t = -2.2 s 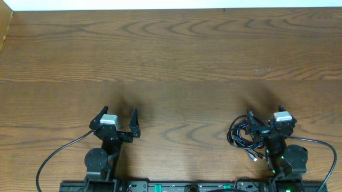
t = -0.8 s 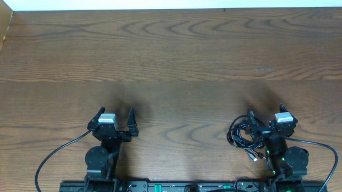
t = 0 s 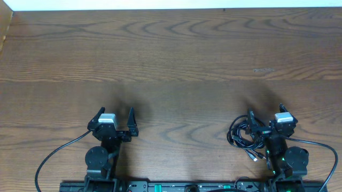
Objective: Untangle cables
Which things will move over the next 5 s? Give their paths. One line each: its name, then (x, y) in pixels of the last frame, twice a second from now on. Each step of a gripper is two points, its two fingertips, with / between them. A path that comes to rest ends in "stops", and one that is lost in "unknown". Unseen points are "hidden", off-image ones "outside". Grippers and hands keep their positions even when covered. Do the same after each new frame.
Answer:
robot's left gripper: (105, 107)/(132, 109) (105, 107)/(132, 109) (105, 107)/(132, 109) (105, 107)/(132, 109) (105, 107)/(132, 109) (106, 111)/(132, 111) (101, 115)/(129, 114) (103, 122)/(132, 122) (105, 132)/(134, 132) stops
robot's right gripper: (249, 109)/(278, 105) (249, 109)/(278, 105) (249, 109)/(278, 105) (249, 109)/(278, 105) (249, 109)/(278, 105) (249, 109)/(278, 105) (249, 109)/(278, 105) (249, 109)/(278, 105) (252, 110)/(282, 107) (263, 130)/(297, 127) (259, 135)/(291, 134)

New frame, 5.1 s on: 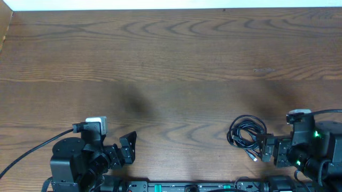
black cable bundle: (247, 135) (247, 135) (247, 135) (248, 136) (247, 135) (239, 130) (233, 127) (226, 123) (224, 121) stops
robot's right gripper: (256, 136)/(288, 135) (248, 135)/(277, 141) (237, 123)/(263, 134) (233, 123)/(257, 135) (227, 122)/(248, 132) (213, 117)/(229, 123) (188, 112)/(204, 111) (195, 113)/(215, 108) (218, 110)/(241, 98) (222, 122)/(240, 109) (227, 121)/(244, 111)

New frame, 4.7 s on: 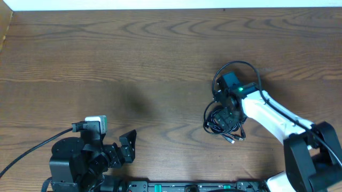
black cable bundle: (224, 121) (225, 117) (222, 115) (216, 103) (211, 105) (202, 113) (198, 114) (196, 111) (196, 107) stops
robot's left gripper: (107, 131)/(135, 132) (107, 131)/(135, 132) (108, 131)/(136, 132) (129, 134)/(153, 140) (144, 136)/(167, 145) (154, 133)/(177, 143) (161, 114)/(183, 129) (168, 116)/(186, 127) (173, 108)/(192, 115) (174, 107)/(191, 112) (178, 102)/(192, 105)
robot's right gripper: (224, 124)/(242, 111) (231, 115)/(238, 111) (229, 112)/(230, 112) (227, 98)/(228, 97) (220, 98)/(221, 97) (209, 104)/(210, 103) (205, 107)/(205, 106) (202, 96)/(203, 95) stops

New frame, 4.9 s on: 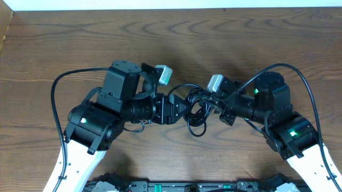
black cable bundle: (197, 108) (197, 108) (197, 108) (194, 107) (184, 102) (189, 97) (194, 95) stops
robot's left gripper: (177, 103)/(191, 106) (188, 103)/(201, 110) (193, 104)/(198, 106) (192, 102)/(194, 103) (178, 98)/(180, 98) (181, 90)/(183, 90) (192, 89)/(194, 89) (190, 90)/(192, 90) (179, 85)/(181, 85) (185, 90)/(187, 91) (196, 91)/(197, 92)
robot's right gripper: (202, 96)/(202, 94) (200, 97)/(201, 95) (200, 97)/(201, 96) (197, 105)/(205, 89) (196, 114)/(210, 84) (196, 118)/(205, 92) (201, 106)/(202, 103) (207, 105)/(207, 105) (221, 107)/(221, 107) (222, 104)/(222, 104) (217, 99)/(217, 99)

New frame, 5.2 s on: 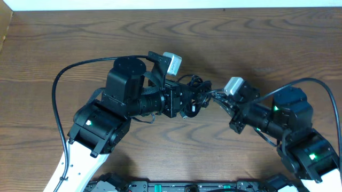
black cable bundle: (194, 96) (191, 99) (191, 89) (191, 80) (197, 66) (207, 60) (210, 61) (212, 61) (212, 58) (211, 55) (207, 51)
robot's left gripper: (197, 91)/(199, 92) (199, 91)/(201, 92) (198, 87)/(199, 87) (194, 83)/(196, 83) (185, 53)/(186, 52) (190, 47)/(190, 45) (192, 50)/(192, 48) (197, 53)/(197, 51) (200, 57)/(200, 56) (195, 48)/(195, 46) (182, 35)/(181, 34)
robot's right gripper: (212, 96)/(212, 96) (197, 97)/(197, 97) (194, 114)/(208, 88) (218, 103)/(245, 84) (219, 91)/(246, 82) (221, 76)/(243, 73) (222, 70)/(244, 67) (216, 51)/(238, 51) (221, 51)/(245, 55) (209, 57)/(229, 52) (214, 51)/(232, 42)

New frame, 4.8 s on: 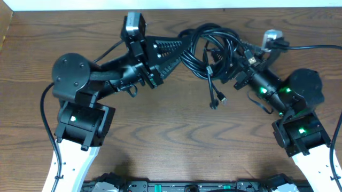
black cable bundle: (211, 54) (202, 46) (202, 50) (215, 63) (216, 61) (216, 60) (216, 59) (212, 54) (215, 55) (225, 61) (221, 61)
robot's left gripper: (191, 43)/(190, 42) (180, 34)/(179, 33) (180, 35)/(180, 33) (196, 47)/(195, 45) (199, 49)/(199, 47) (200, 48)/(199, 47) (200, 48)/(199, 46) (196, 42)/(196, 41) (203, 47)/(202, 45) (213, 56)/(213, 54) (215, 54)/(214, 52)
robot's right gripper: (214, 50)/(234, 42) (216, 48)/(233, 36) (221, 43)/(238, 30) (225, 41)/(243, 24) (229, 34)/(247, 27) (228, 37)/(247, 36) (225, 50)/(244, 52) (219, 53)/(235, 43) (234, 35)/(251, 26) (235, 28)/(254, 27) (234, 42)/(258, 45)

